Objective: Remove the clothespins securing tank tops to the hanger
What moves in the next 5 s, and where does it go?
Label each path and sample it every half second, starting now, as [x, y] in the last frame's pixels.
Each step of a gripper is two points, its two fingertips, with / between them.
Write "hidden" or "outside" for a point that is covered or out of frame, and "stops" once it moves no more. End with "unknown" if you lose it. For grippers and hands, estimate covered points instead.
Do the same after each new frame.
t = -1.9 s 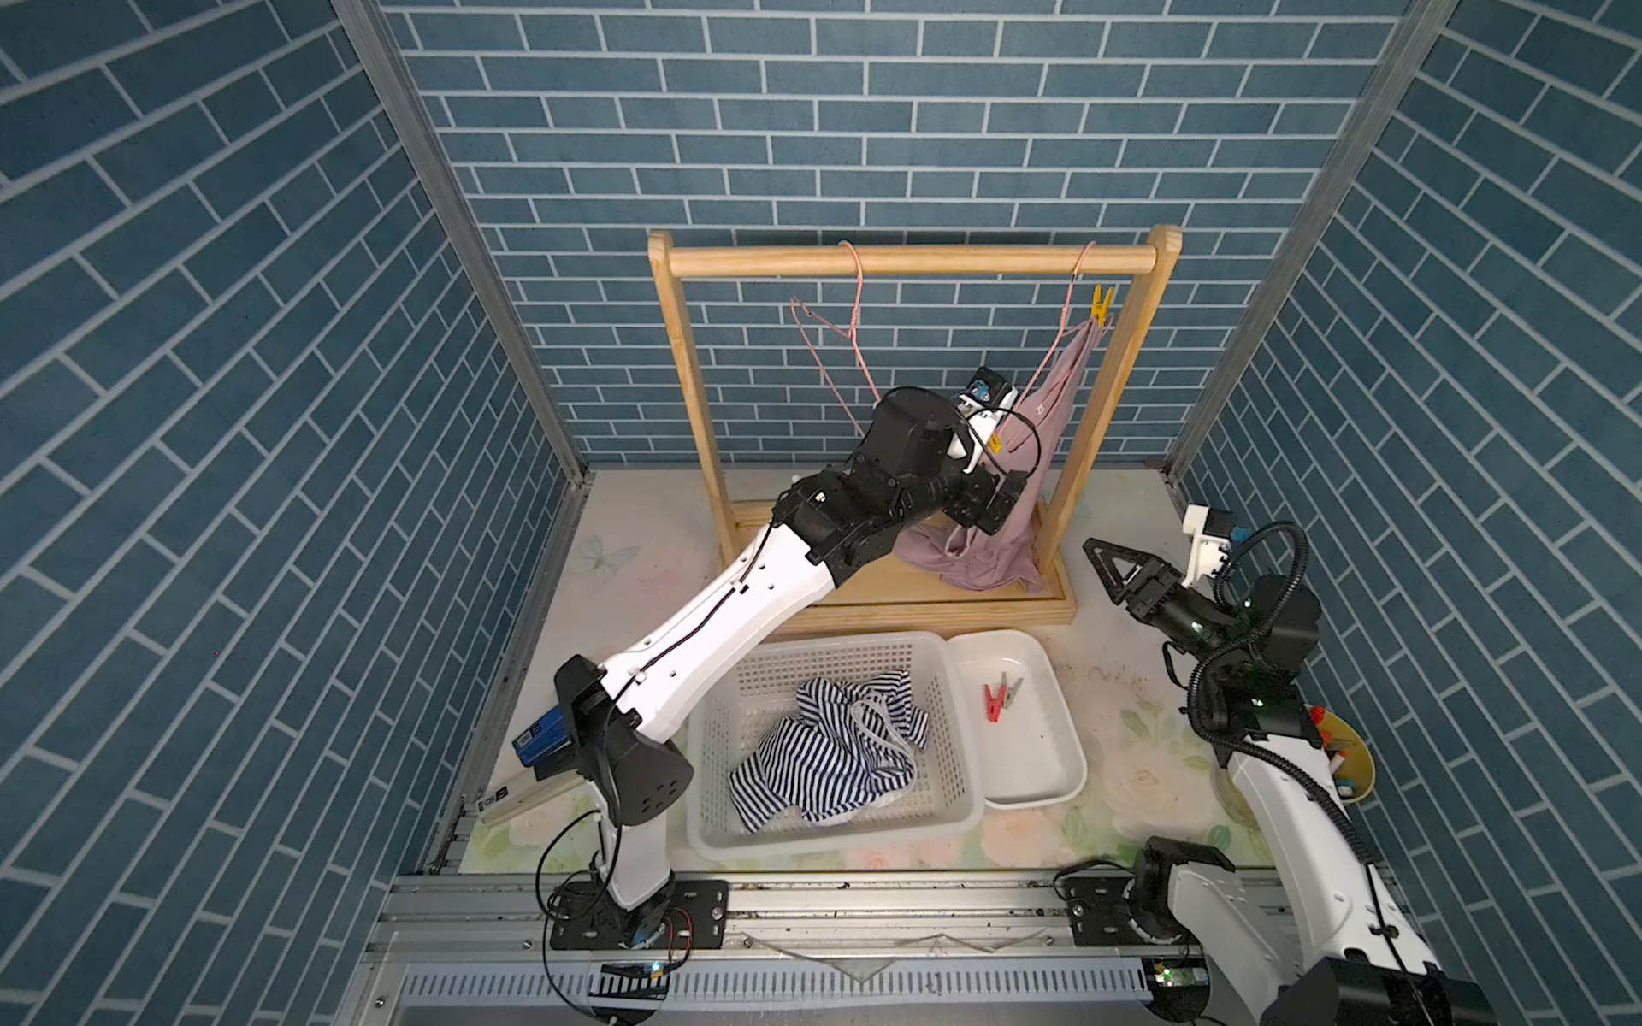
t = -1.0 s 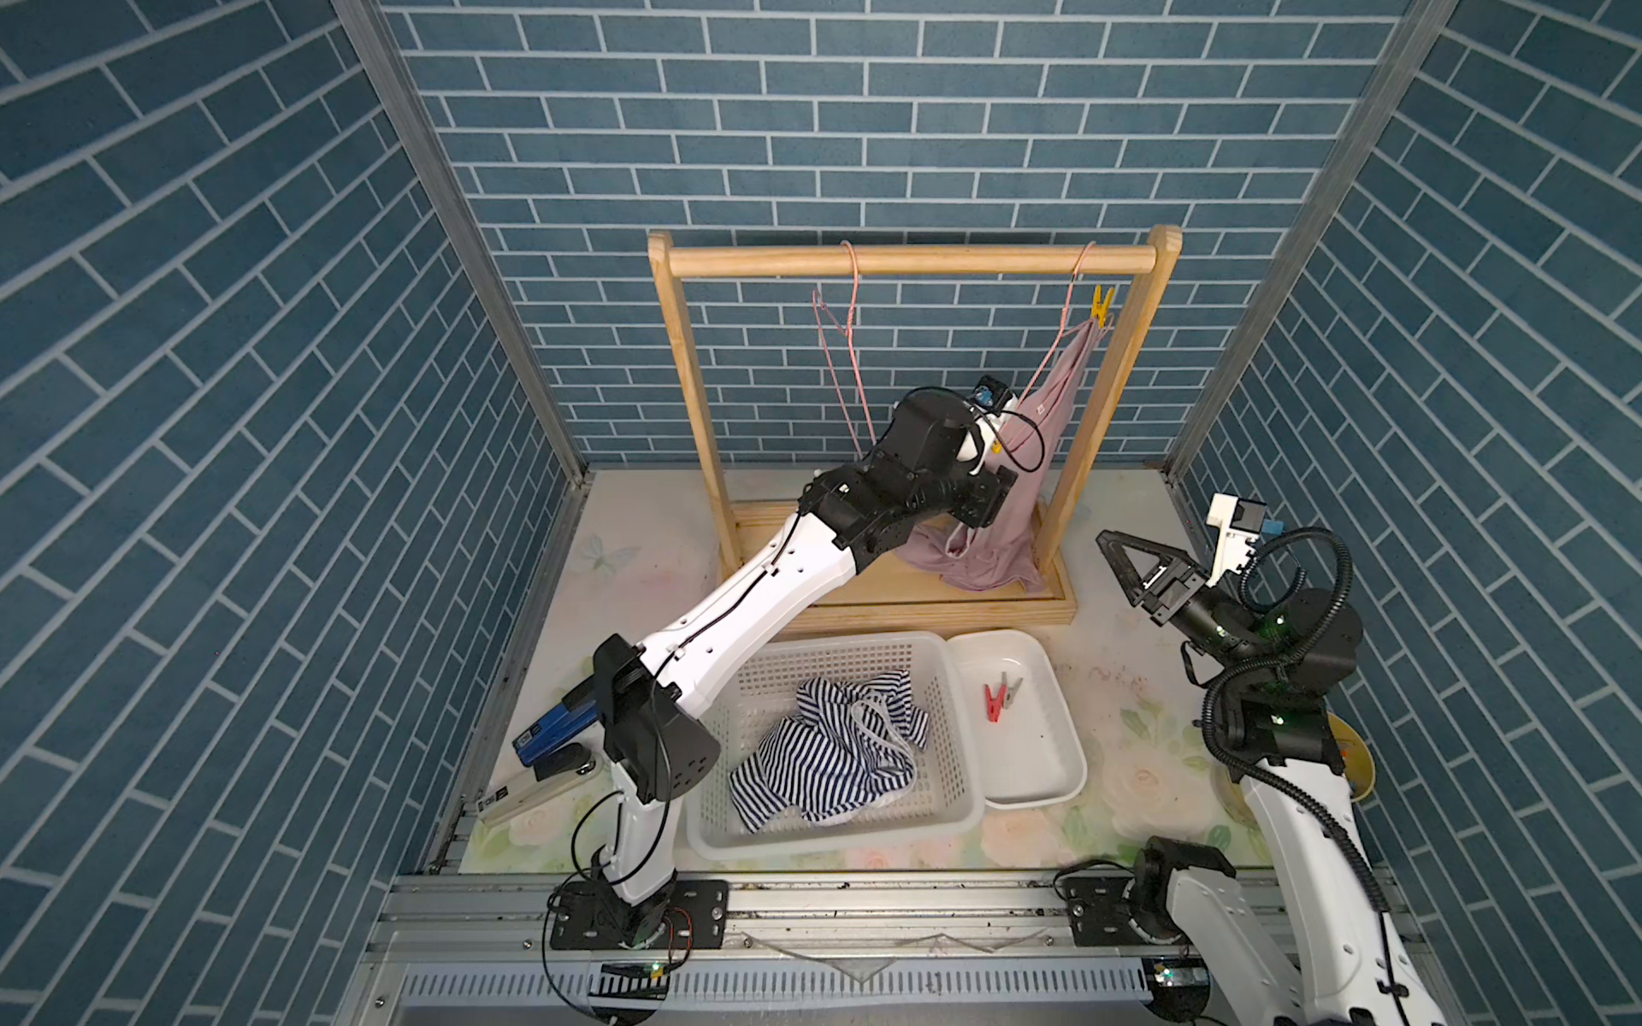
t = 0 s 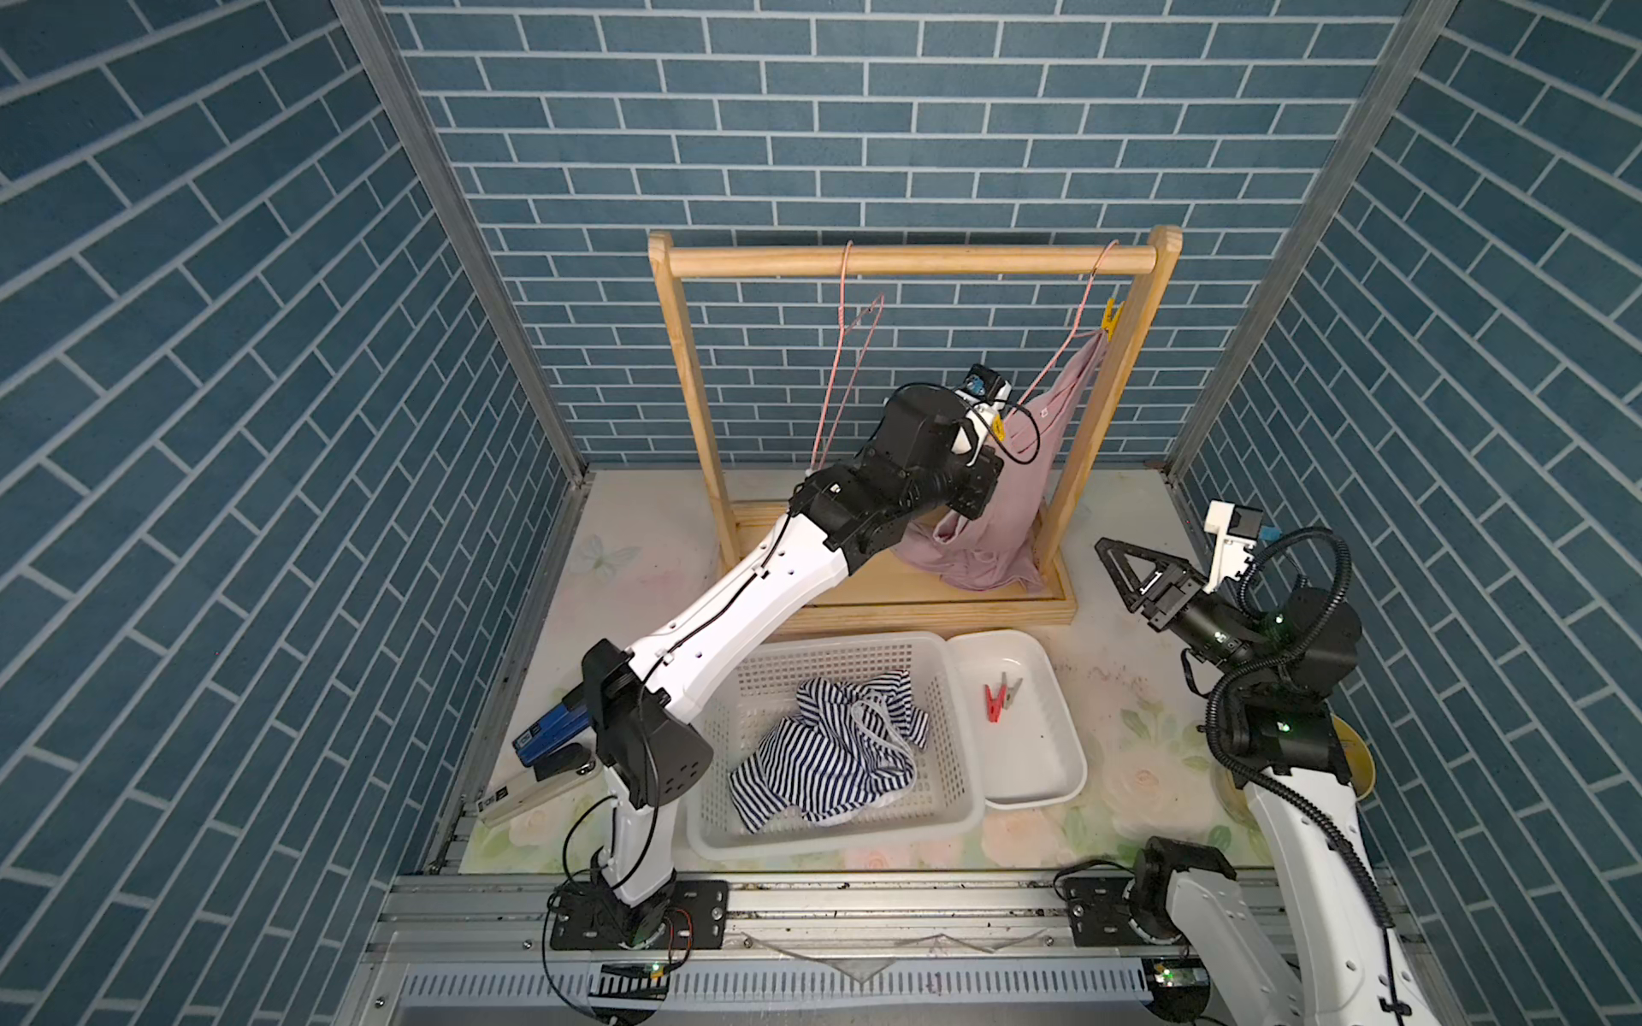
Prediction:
yellow clothespin: [1111, 318] [1075, 297] [1042, 323] [1008, 334] [991, 284] [958, 176] [890, 170] [857, 251] [862, 344] [921, 469] [962, 521]
yellow clothespin: [998, 426] [964, 417] [919, 453] [856, 478] [793, 464] [703, 426] [605, 458] [561, 536] [554, 613] [657, 641] [723, 649]
pink tank top: [1013, 492] [988, 486] [970, 495] [936, 511] [908, 494] [868, 449] [807, 474] [772, 539] [762, 600] [801, 657] [826, 693]
pink wire hanger: [1052, 387] [1016, 370] [981, 394] [936, 403] [902, 358] [848, 276] [766, 282] [729, 366] [734, 462] [818, 539] [865, 569]
robot's left gripper: [987, 449]/[990, 450] [954, 430]/[958, 432] [918, 480]/[921, 482] [860, 506]/[864, 509] [818, 491]/[821, 494] [745, 433]/[749, 436] [649, 490]/[653, 493] [620, 566]/[624, 569] [613, 631]/[615, 635] [688, 667]/[691, 670] [739, 678]/[742, 681]
robot's right gripper: [1101, 542]/[1115, 545] [1102, 544]/[1116, 548] [1101, 549]/[1117, 553] [1068, 553]/[1084, 548] [1053, 557]/[1069, 550] [1040, 567]/[1058, 561] [1035, 565]/[1053, 560] [1030, 549]/[1050, 544] [1035, 501]/[1056, 490] [1034, 488]/[1049, 460] [997, 504]/[998, 472]

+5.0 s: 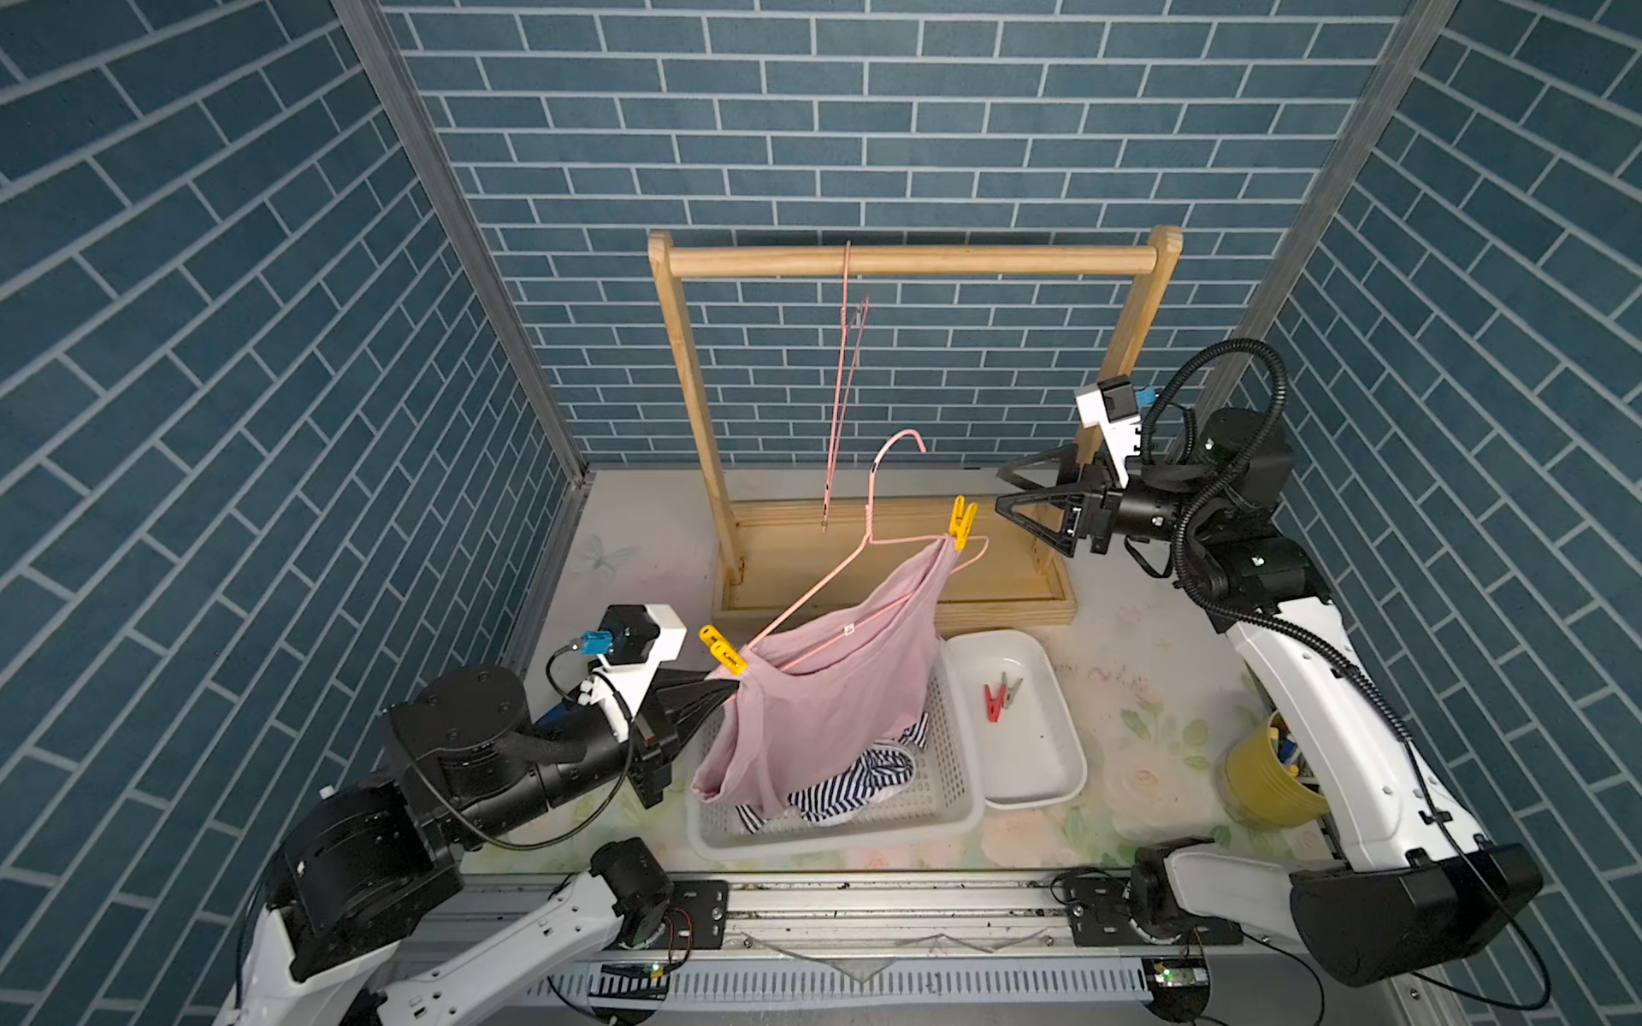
yellow clothespin: [962, 521] [977, 518] [993, 516] [998, 516] [998, 516] [998, 514] [999, 509] [1000, 503] [1003, 509] [1009, 531] [1015, 552]
yellow clothespin: [723, 649] [741, 638] [759, 627] [768, 621] [770, 621] [770, 620] [773, 616] [776, 613] [767, 608] [743, 602] [718, 596]
pink tank top: [826, 693] [837, 682] [848, 671] [854, 667] [854, 667] [855, 666] [858, 664] [860, 661] [856, 655] [840, 645] [824, 636]
pink wire hanger: [865, 569] [880, 564] [895, 558] [904, 557] [906, 557] [906, 556] [909, 552] [912, 549] [901, 540] [869, 523] [838, 506]
robot's left gripper: [739, 678]/[742, 681] [767, 663]/[769, 667] [779, 654]/[781, 658] [780, 649]/[782, 653] [781, 649]/[783, 653] [781, 649]/[784, 653] [783, 649]/[786, 652] [786, 641]/[789, 645] [784, 639]/[786, 642] [771, 639]/[773, 642] [733, 622]/[737, 625]
robot's right gripper: [997, 504]/[998, 472] [1000, 535]/[985, 500] [1025, 529]/[1007, 499] [1011, 525]/[994, 499] [1001, 520]/[986, 498] [991, 517]/[984, 507] [990, 514]/[985, 507] [998, 493]/[993, 484] [1002, 490]/[1001, 483] [1010, 475]/[1010, 470] [1005, 522]/[1009, 517]

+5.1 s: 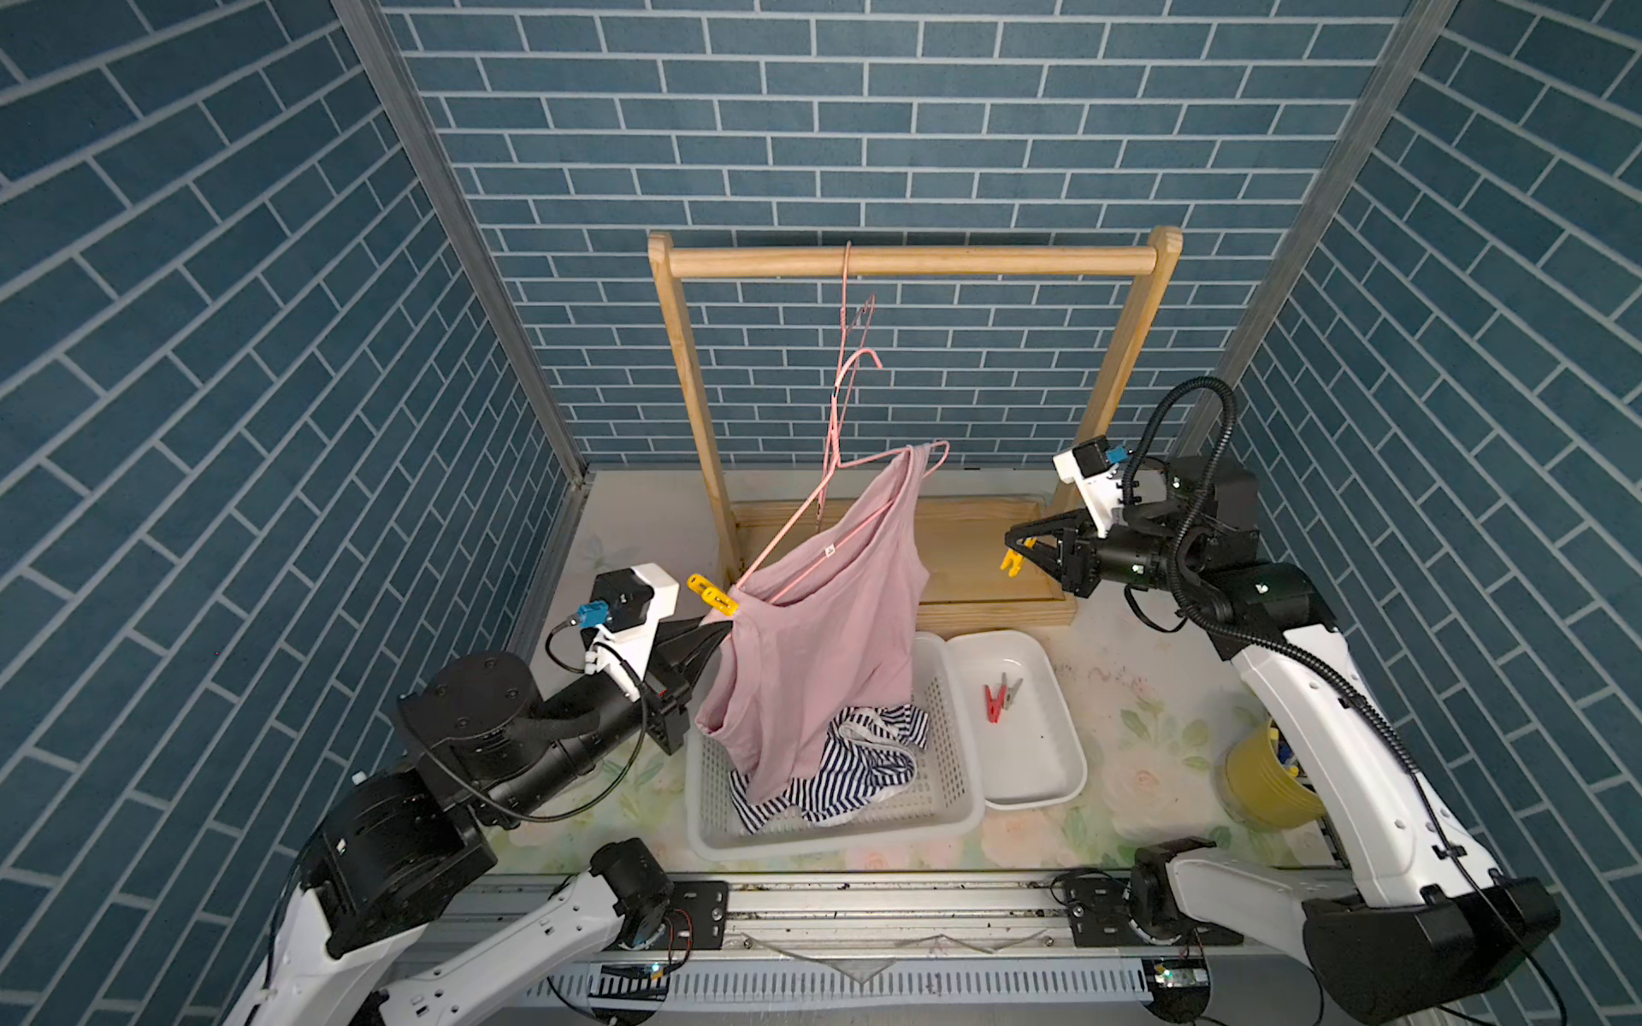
yellow clothespin: [1016, 557] [1051, 608] [1060, 650] [1054, 672] hidden [1008, 685] stops
yellow clothespin: [713, 595] [728, 577] [730, 569] [732, 567] [739, 563] [736, 563] [734, 568] [734, 572] [735, 574] [757, 567] [777, 562]
pink wire hanger: [831, 503] [844, 484] [845, 473] [845, 471] [848, 470] [844, 468] [837, 473] [836, 478] [838, 482] [854, 482] [875, 482]
robot's left gripper: [732, 617]/[735, 619] [753, 593]/[756, 596] [740, 595]/[743, 598] [747, 591]/[750, 594] [758, 586]/[761, 589] [752, 585]/[756, 588] [750, 589]/[753, 592] [750, 599]/[753, 602] [753, 598]/[756, 600] [773, 592]/[776, 595] [788, 588]/[791, 590]
robot's right gripper: [1007, 537]/[1012, 533] [1057, 586]/[1065, 584] [1054, 637]/[1063, 637] [1043, 659]/[1052, 660] [1027, 664]/[1036, 665] [1011, 663]/[1036, 666] [970, 612]/[1012, 607] [951, 521]/[992, 499] [926, 498]/[969, 462] [885, 475]/[919, 434] [876, 472]/[910, 425]

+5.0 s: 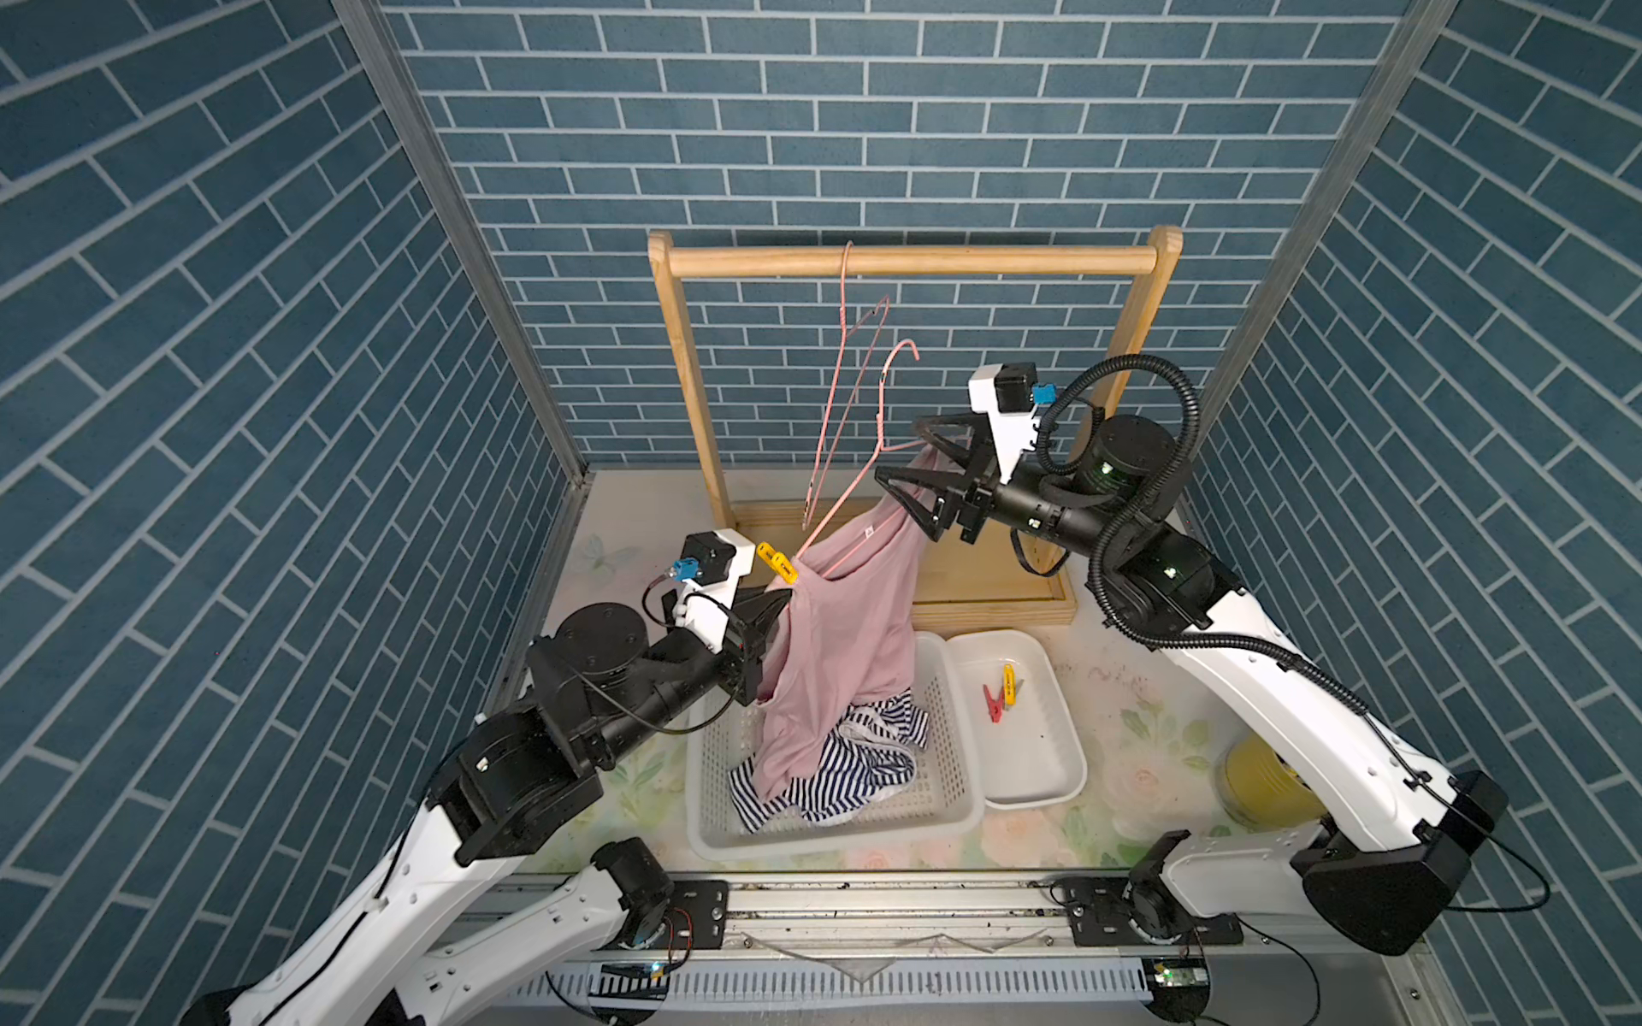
yellow clothespin: [777, 562] [783, 559] [781, 560] [775, 560] [773, 563] [786, 593] [787, 616] [785, 619] [795, 623] [771, 618] [724, 616]
pink tank top: [842, 626] [844, 626] [843, 625] [842, 623] [843, 626] [849, 642] [849, 655] stops
pink wire hanger: [875, 482] [883, 482] [880, 481] [876, 481] [880, 491] [890, 523] [887, 545] [886, 550] [890, 557] [889, 559] [875, 576]
robot's left gripper: [788, 588]/[791, 590] [794, 586]/[797, 588] [792, 585]/[795, 587] [791, 587]/[795, 590] [762, 569]/[812, 604] [734, 590]/[801, 649] [758, 593]/[805, 646] [779, 598]/[800, 622] [796, 601]/[804, 610] [762, 592]/[769, 599] [713, 594]/[720, 600]
robot's right gripper: [876, 472]/[910, 425] [874, 469]/[907, 421] [864, 459]/[882, 433] [873, 442]/[878, 436] [876, 449]/[881, 442] [892, 480]/[896, 473] [888, 499]/[892, 492] [887, 507]/[890, 500] stops

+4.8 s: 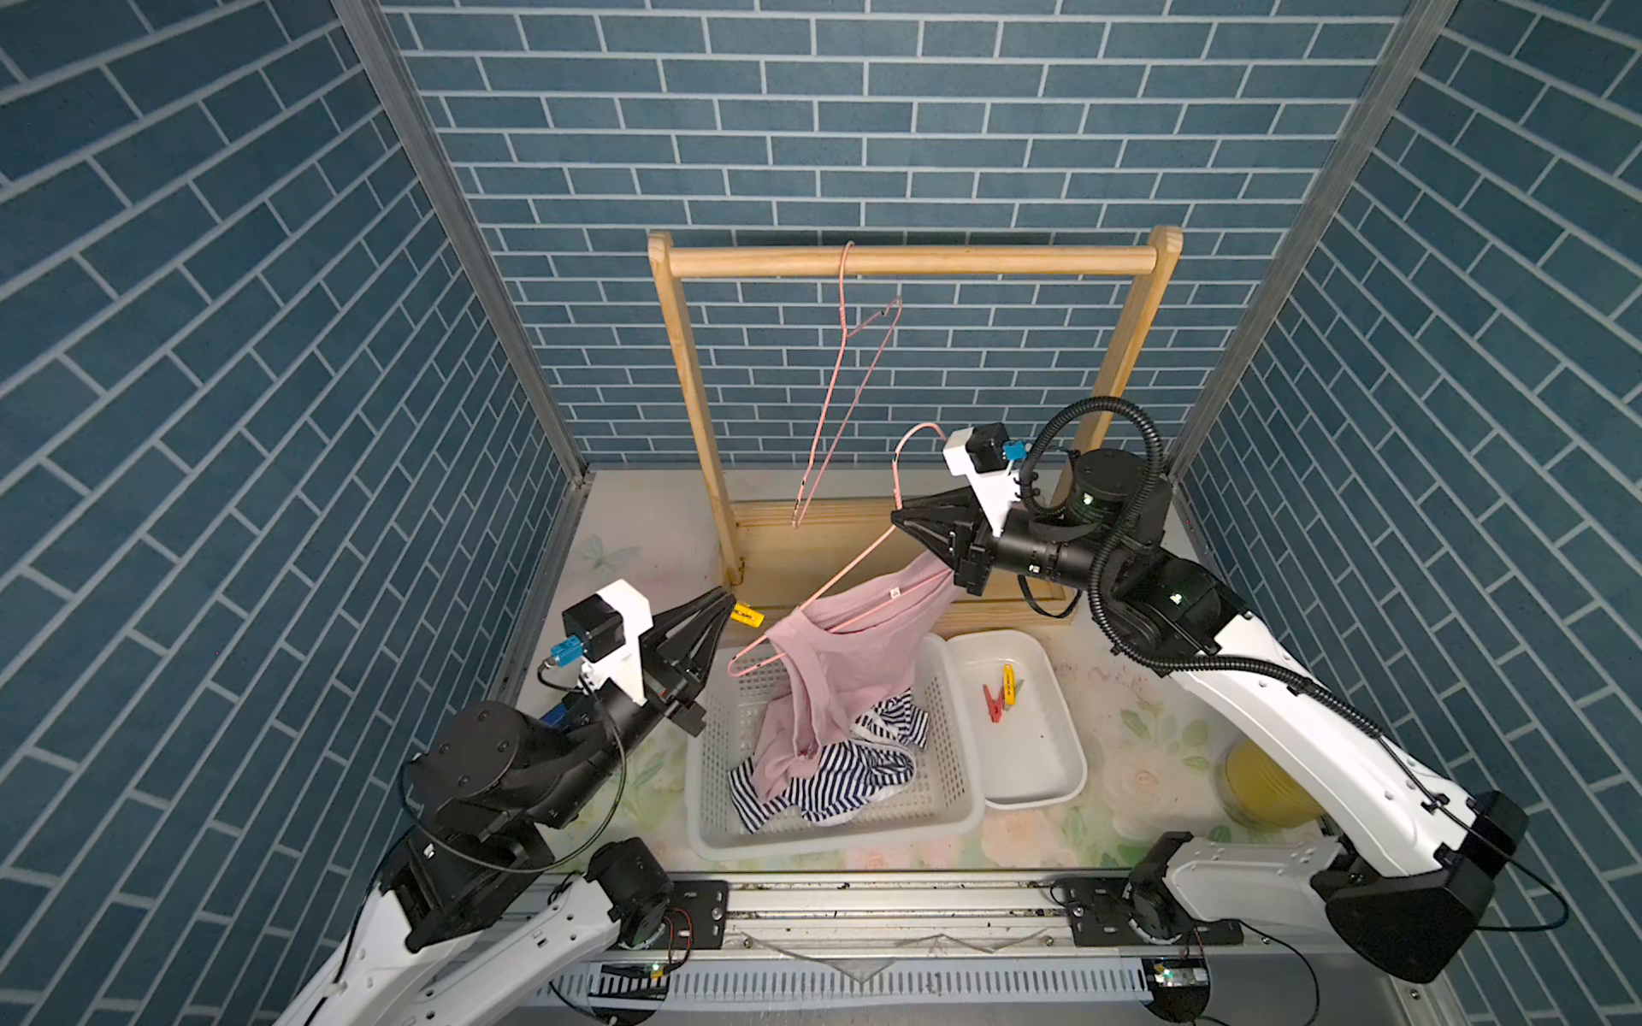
yellow clothespin: [739, 610] [700, 623] [692, 636] [729, 628] [775, 618] [816, 616] [864, 640] [883, 649] [895, 643] [906, 629] [915, 617]
pink tank top: [849, 662] [836, 667] [849, 716] [854, 734] stops
pink wire hanger: [888, 562] [857, 598] [870, 685] [877, 711] [888, 687] stops
robot's left gripper: [730, 591]/[738, 597] [690, 604]/[697, 609] [676, 620]/[683, 624] [721, 606]/[728, 610] [772, 597]/[779, 602] [811, 591]/[817, 596] [869, 614]/[873, 620] [885, 624]/[888, 630] [903, 610]/[907, 617] [911, 601]/[914, 607] [887, 563]/[928, 626]
robot's right gripper: [892, 516]/[896, 510] [857, 565]/[860, 559] [857, 645]/[859, 642] [863, 677]/[864, 674] [875, 645]/[877, 643] [897, 652]/[922, 628] [913, 655]/[928, 619] [915, 670]/[913, 633] [904, 660]/[901, 626] [901, 642]/[899, 630] [902, 638]/[904, 629]

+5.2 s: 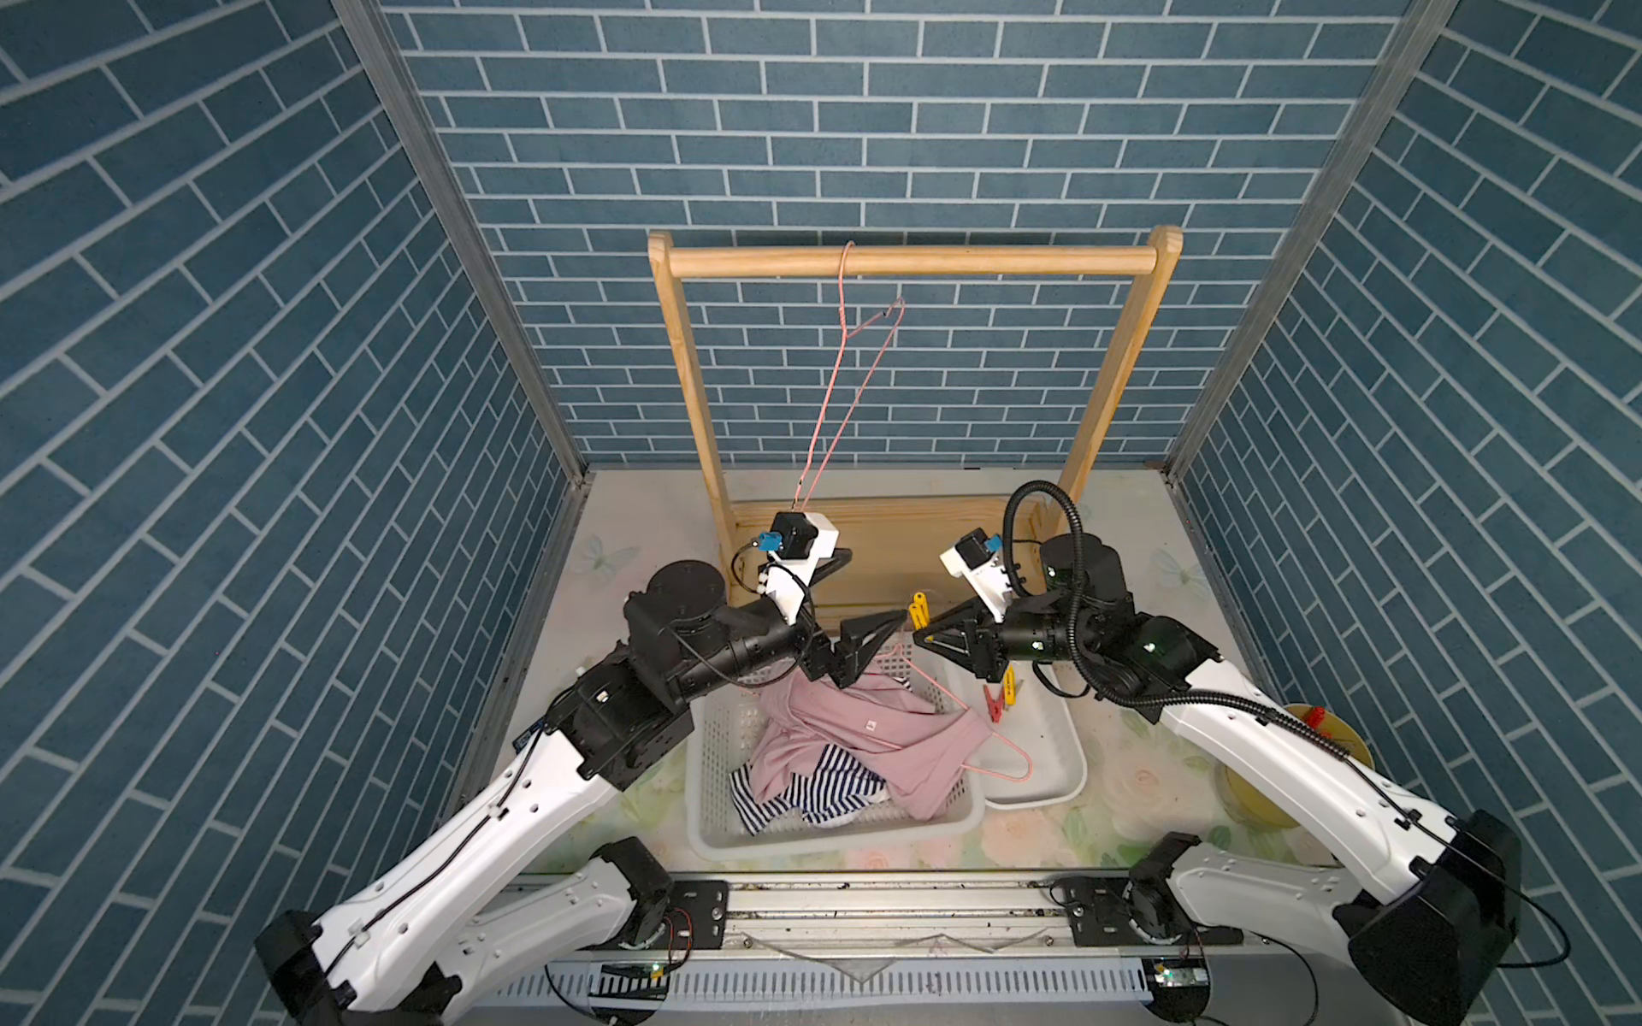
yellow clothespin: [919, 613] [998, 632] [1006, 659] [1008, 687] [1011, 711] [1012, 721] [1006, 746] stops
robot's left gripper: [852, 555]/[904, 613] [810, 588]/[870, 629] [834, 618]/[885, 646] [869, 609]/[913, 628] [888, 614]/[931, 633] [896, 622]/[934, 637] [909, 622]/[934, 630] [917, 620]/[932, 625] [920, 620]/[926, 622] [913, 618]/[916, 619] [899, 588]/[902, 589]
robot's right gripper: [916, 637]/[921, 630] [996, 652]/[1006, 648] [1007, 674]/[1018, 673] [997, 692]/[1006, 693] [1006, 708]/[1016, 709] [1002, 704]/[1026, 705] [996, 704]/[1028, 704] [995, 697]/[1027, 697] [997, 689]/[1029, 688] stops

